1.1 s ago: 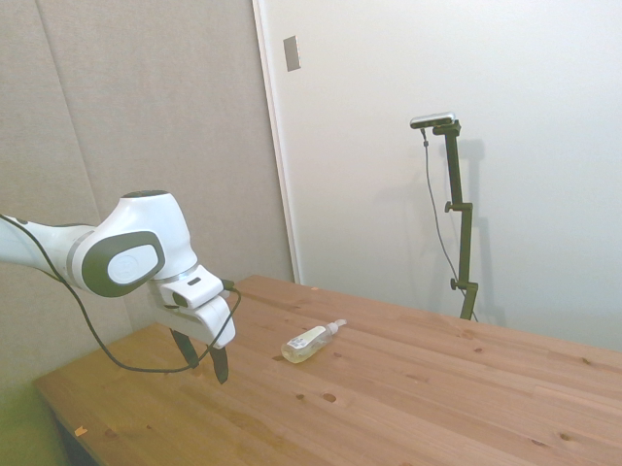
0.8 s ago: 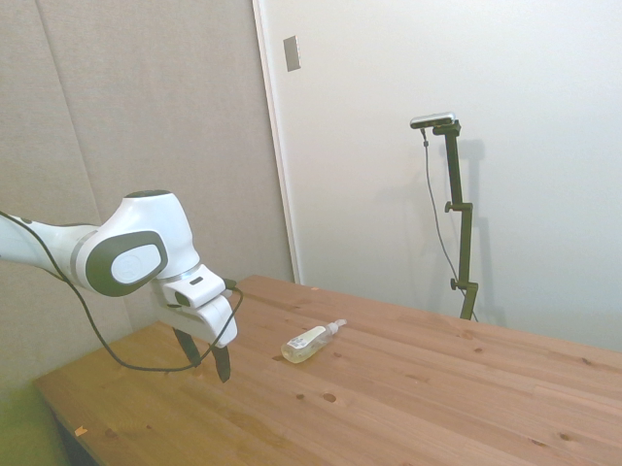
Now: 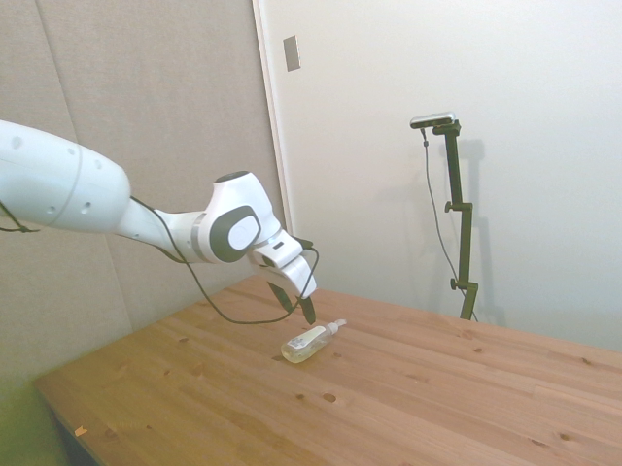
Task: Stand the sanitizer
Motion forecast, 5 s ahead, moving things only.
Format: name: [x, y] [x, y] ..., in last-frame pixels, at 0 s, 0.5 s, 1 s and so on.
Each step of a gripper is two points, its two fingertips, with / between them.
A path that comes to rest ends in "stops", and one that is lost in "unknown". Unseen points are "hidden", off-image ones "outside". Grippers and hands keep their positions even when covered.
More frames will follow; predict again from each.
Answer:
clear sanitizer pump bottle: [310, 343] [310, 343] [310, 343] [305, 343] [300, 344] [300, 323] [325, 308] [346, 306] [353, 314] [345, 316] [338, 317]
gripper: [313, 319]/[294, 307] [341, 322]/[322, 310] [342, 339]/[325, 326] [338, 340]/[323, 329] [329, 338]/[321, 332] [321, 298]/[317, 296] [341, 283]/[338, 281] [357, 282]/[354, 280] [360, 291]/[358, 288] [356, 294]/[353, 291] [344, 306]/[335, 297]

